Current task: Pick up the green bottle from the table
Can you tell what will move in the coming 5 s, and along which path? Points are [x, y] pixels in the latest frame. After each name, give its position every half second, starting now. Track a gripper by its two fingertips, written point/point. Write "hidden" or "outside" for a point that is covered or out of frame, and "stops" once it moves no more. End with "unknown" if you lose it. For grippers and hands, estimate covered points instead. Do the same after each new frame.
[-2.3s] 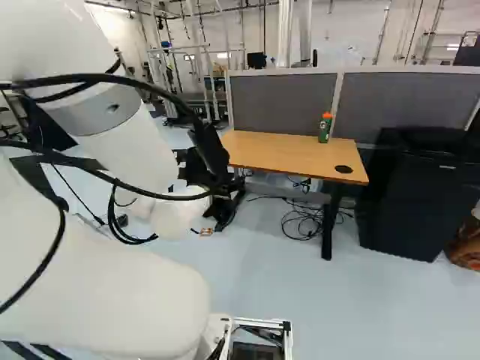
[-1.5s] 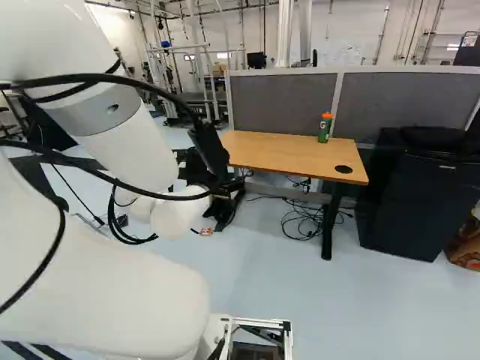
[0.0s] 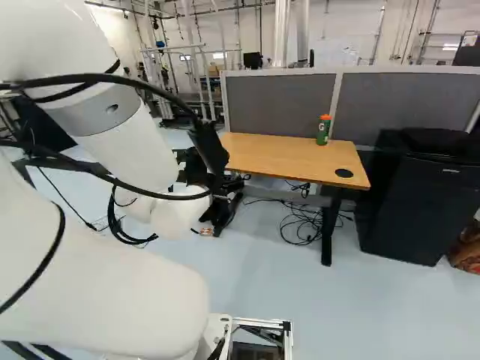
green bottle with orange cap: [323, 130] [299, 131] [275, 132] [254, 134] [244, 137] [239, 142] [235, 147] stops
robot gripper: [199, 182]/[242, 181] [199, 182]/[242, 181] [199, 182]/[242, 181] [199, 182]/[242, 181] [199, 182]/[242, 181] [199, 182]/[242, 181] [200, 181]/[242, 180] [203, 176]/[244, 176] [207, 167]/[244, 166] [211, 158]/[245, 156] [214, 152]/[245, 150]

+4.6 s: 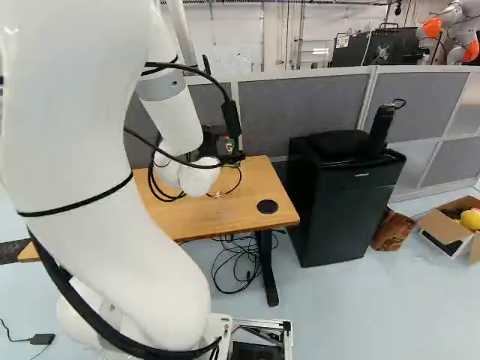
robot gripper: [211, 156]/[245, 155] [215, 151]/[245, 149] [217, 148]/[246, 147] [220, 148]/[247, 146] [222, 148]/[248, 147] [224, 148]/[249, 147] [226, 148]/[245, 148] [227, 147]/[243, 146] [226, 145]/[242, 144] [223, 143]/[241, 142] [221, 141]/[239, 140]

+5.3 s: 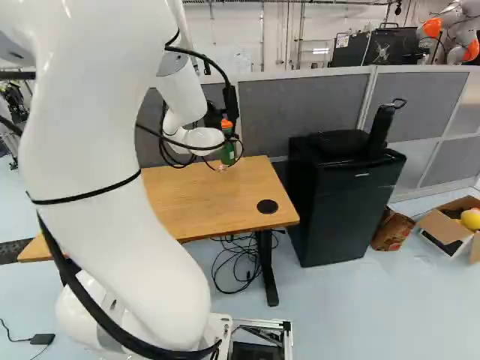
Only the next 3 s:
green bottle with orange cap: [227, 142] [223, 139] [223, 141] [222, 148] [221, 162] [219, 175] [219, 182]
robot gripper: [218, 139]/[238, 138] [214, 136]/[235, 135] [213, 137]/[234, 137] [211, 145]/[234, 144] [210, 157]/[234, 157] [208, 171]/[233, 170] [207, 177]/[233, 176]

